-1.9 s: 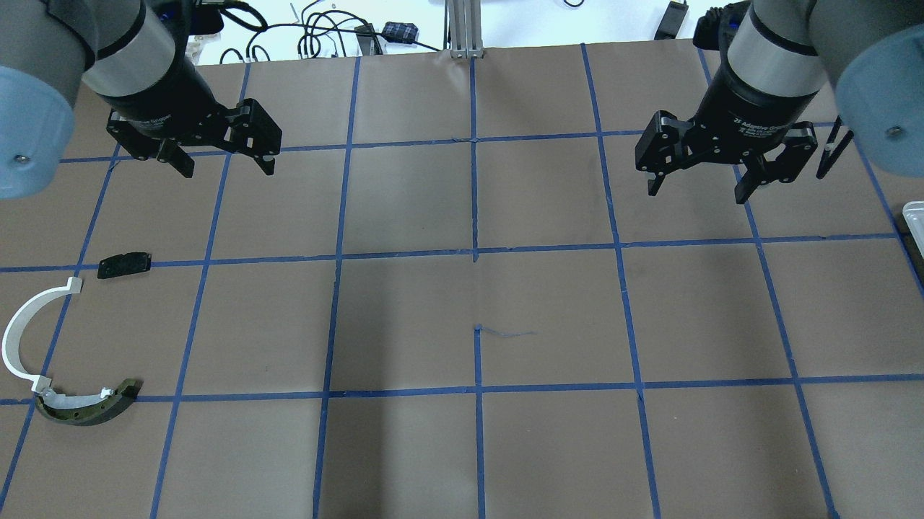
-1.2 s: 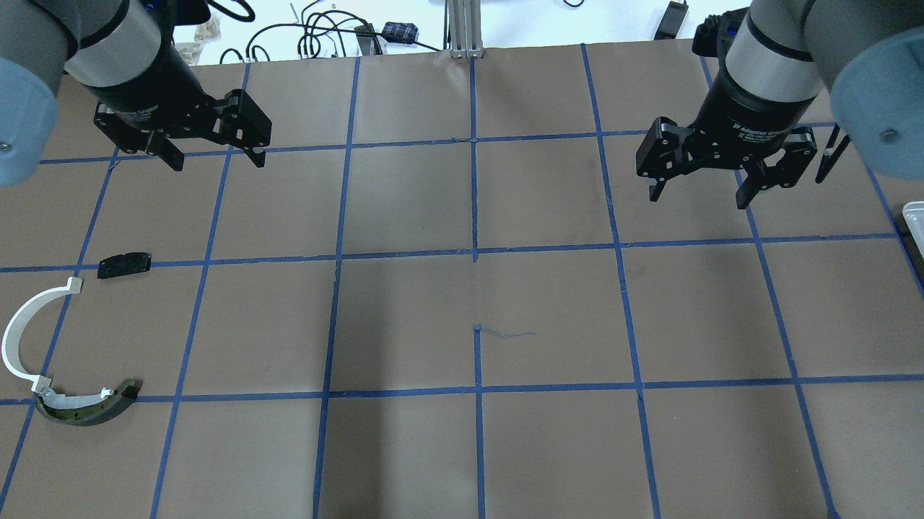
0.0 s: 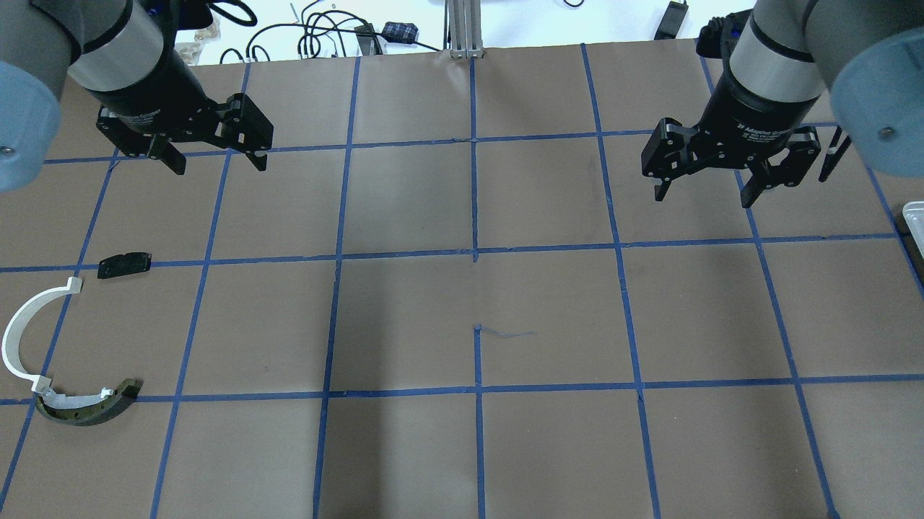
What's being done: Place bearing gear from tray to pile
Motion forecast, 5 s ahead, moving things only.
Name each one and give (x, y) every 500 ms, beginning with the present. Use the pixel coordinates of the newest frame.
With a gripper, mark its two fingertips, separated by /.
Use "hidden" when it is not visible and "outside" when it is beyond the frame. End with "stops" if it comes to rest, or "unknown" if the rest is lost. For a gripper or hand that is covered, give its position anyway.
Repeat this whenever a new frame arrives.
robot's right gripper: (661, 197)/(741, 203) (697, 196)/(774, 196) (862, 195)/(921, 173) outside outside outside outside outside outside outside outside

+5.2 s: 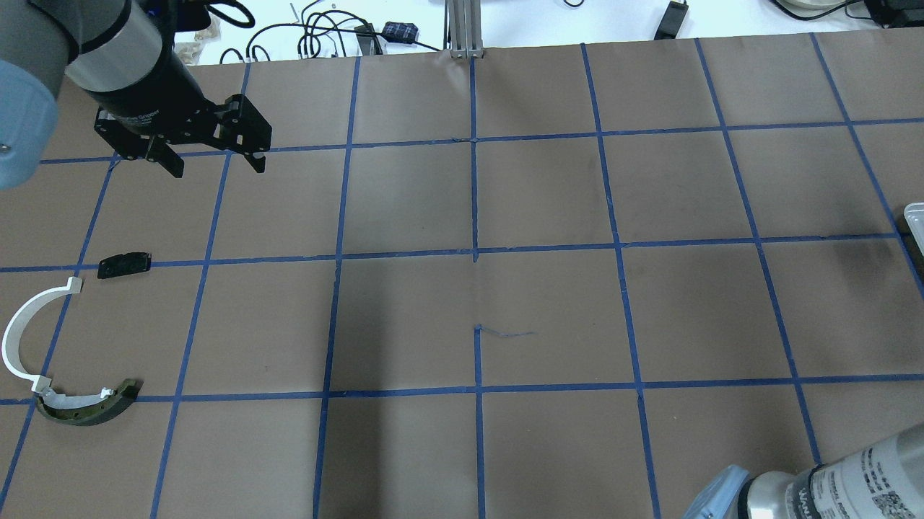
small black bearing gear: hidden (777, 194) (578, 195) (488, 257) hidden (452, 291) stops
robot's left gripper: (185, 171)/(260, 166) (184, 170)/(259, 165) (184, 169)/(259, 165) (184, 170)/(259, 166) (186, 172)/(261, 169) (194, 178)/(268, 173) (267, 213)/(335, 207) (374, 247)/(430, 241) (413, 275)/(465, 270) (421, 283)/(471, 277) (426, 292)/(468, 288)
robot's right gripper: outside (784, 193)/(784, 182) (576, 202)/(577, 191) (488, 260)/(489, 248) (451, 295)/(453, 282) (462, 297)/(475, 253) (601, 216)/(644, 189) (805, 195)/(863, 192) outside outside outside

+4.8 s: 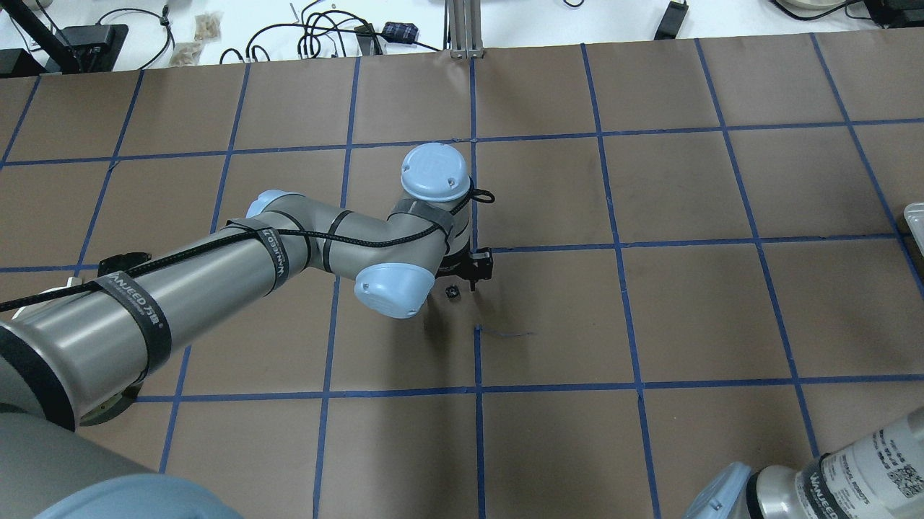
small black bearing gear: (452, 291) (439, 282) (427, 272) (391, 267) (288, 273) (186, 278) (137, 282) stops
small black bearing gear: hidden hidden hidden hidden hidden hidden hidden hidden (576, 221) (491, 261) (455, 292)
robot's left gripper: (424, 289)/(469, 284) (428, 292)/(467, 289) (441, 286)/(454, 286) (375, 254)/(389, 254) (205, 245)/(217, 247) (128, 271)/(140, 272) (124, 281)/(137, 282) (117, 263)/(156, 264) (175, 224)/(221, 220) (238, 214)/(285, 210) (273, 224)/(320, 218)
robot's right gripper: outside outside outside outside outside outside outside (839, 188)/(855, 191) (621, 210)/(635, 215) (486, 262)/(499, 268) (449, 298)/(461, 305)

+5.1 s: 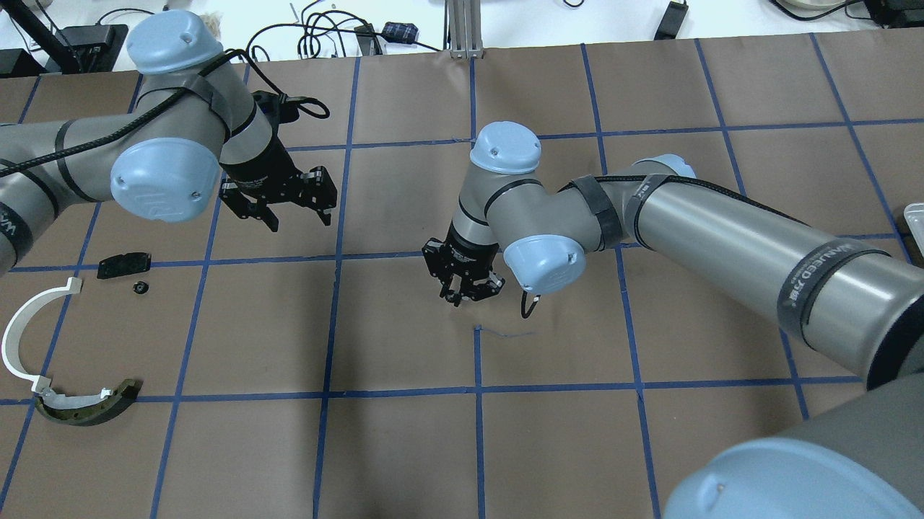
small black bearing gear: (450, 297) (451, 298) (452, 299) (452, 300) (452, 300) (436, 293) (390, 274) (344, 255) (233, 252) (163, 259) (158, 268)
robot's left gripper: (277, 225)/(324, 219) (300, 232)/(348, 225) (367, 255)/(413, 250) (417, 286)/(459, 281) (431, 294)/(470, 290) (435, 297)/(468, 294) (443, 296)/(456, 295) (361, 258)/(375, 258) (189, 249)/(203, 251) (161, 255)/(173, 256) (147, 266)/(159, 267)
robot's right gripper: (448, 299)/(460, 306) (451, 269)/(484, 288) (534, 201)/(581, 227) (630, 166)/(689, 186) (676, 141)/(747, 156) (668, 153)/(741, 164) (648, 159)/(723, 164) (652, 156)/(728, 162) stops

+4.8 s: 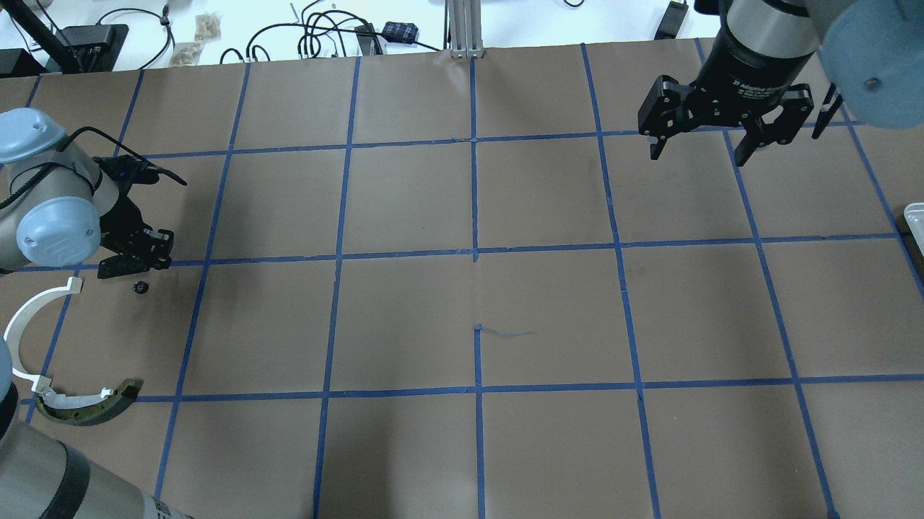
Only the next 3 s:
robot's left gripper: (154, 261)/(166, 262) (146, 271)/(158, 272) (146, 276)/(158, 276) (139, 270)/(166, 272) (155, 237)/(191, 238) (224, 181)/(279, 180) (217, 168)/(290, 168)
robot's right gripper: (657, 156)/(735, 161) (656, 155)/(735, 160) (657, 178)/(738, 183) stops

